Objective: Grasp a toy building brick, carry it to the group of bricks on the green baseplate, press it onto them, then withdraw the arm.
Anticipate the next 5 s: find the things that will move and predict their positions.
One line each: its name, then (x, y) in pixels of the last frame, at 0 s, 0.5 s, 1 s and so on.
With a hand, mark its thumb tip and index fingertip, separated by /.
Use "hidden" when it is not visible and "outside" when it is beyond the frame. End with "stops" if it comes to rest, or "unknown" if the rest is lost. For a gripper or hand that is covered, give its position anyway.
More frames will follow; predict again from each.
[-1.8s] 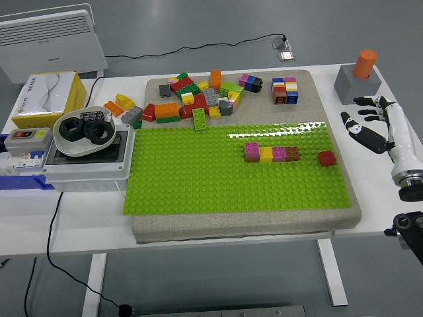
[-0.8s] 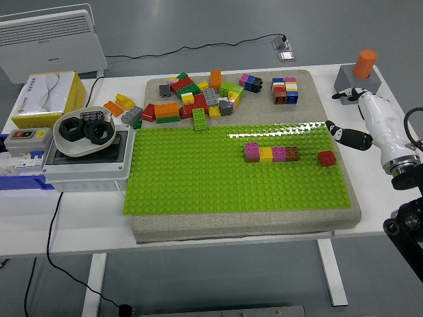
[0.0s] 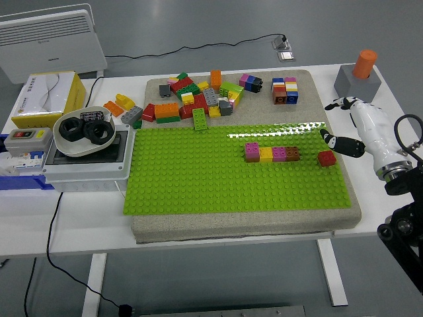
red toy brick: (327, 158) (327, 158) (327, 158) (327, 158) (327, 158) (327, 158) (315, 151) (290, 141) (275, 145) (270, 149) (266, 150)
white and black robot hand: (322, 130)/(325, 108) (330, 127)/(332, 109) (336, 153)/(332, 131) (334, 162)/(330, 139) (331, 166)/(327, 145) (328, 167)/(326, 148) (315, 160)/(315, 142) (290, 150)/(289, 133) (276, 154)/(274, 137) (271, 157)/(270, 140) (267, 157)/(266, 141)

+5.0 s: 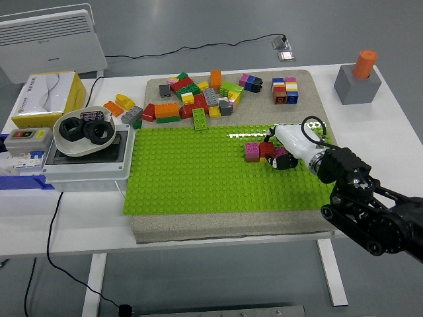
black toy brick: (257, 85) (257, 85) (257, 85) (257, 85) (257, 85) (257, 85) (257, 85) (257, 84) (253, 52) (247, 5) hidden
pink and blue brick stack: (247, 82) (247, 82) (247, 82) (247, 82) (247, 82) (247, 82) (247, 82) (247, 82) (242, 51) (243, 36) (254, 83)
white and black robot hand: (267, 157)/(266, 141) (266, 158)/(266, 143) (266, 158)/(265, 143) (266, 158)/(265, 143) (265, 158)/(264, 143) (265, 158)/(265, 142) (266, 158)/(265, 142) (265, 158)/(264, 142) (265, 159)/(263, 141) (263, 159)/(261, 139) (260, 158)/(259, 134)
human hand on the left: outside outside outside outside outside outside (35, 61)/(41, 68) (171, 65)/(175, 73) (245, 52)/(248, 60) (245, 35)/(252, 43) (210, 52)/(213, 58)
human hand on the right: outside outside outside outside outside outside outside outside (241, 2)/(242, 8) (282, 60)/(283, 71) (301, 116)/(311, 123)

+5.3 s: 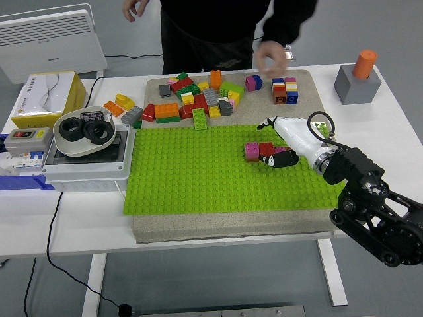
white and black robot hand: (259, 157)/(258, 129) (258, 166)/(262, 138) (259, 170)/(265, 144) (260, 170)/(267, 145) (260, 172)/(266, 147) (258, 167)/(265, 143) (247, 167)/(254, 143) (247, 169)/(254, 147) (249, 170)/(256, 148) (249, 160)/(257, 139) (266, 138)/(277, 117)
human hand on the right: (261, 71)/(268, 77) (67, 40)/(67, 45) outside outside outside outside outside outside outside outside outside

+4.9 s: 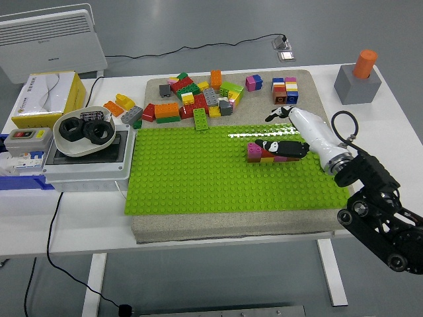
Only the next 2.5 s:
white and black robot hand: (256, 141)/(266, 120) (305, 123)/(318, 106) (333, 110)/(348, 95) (346, 106)/(362, 89) (351, 107)/(369, 89) (356, 105)/(374, 87)

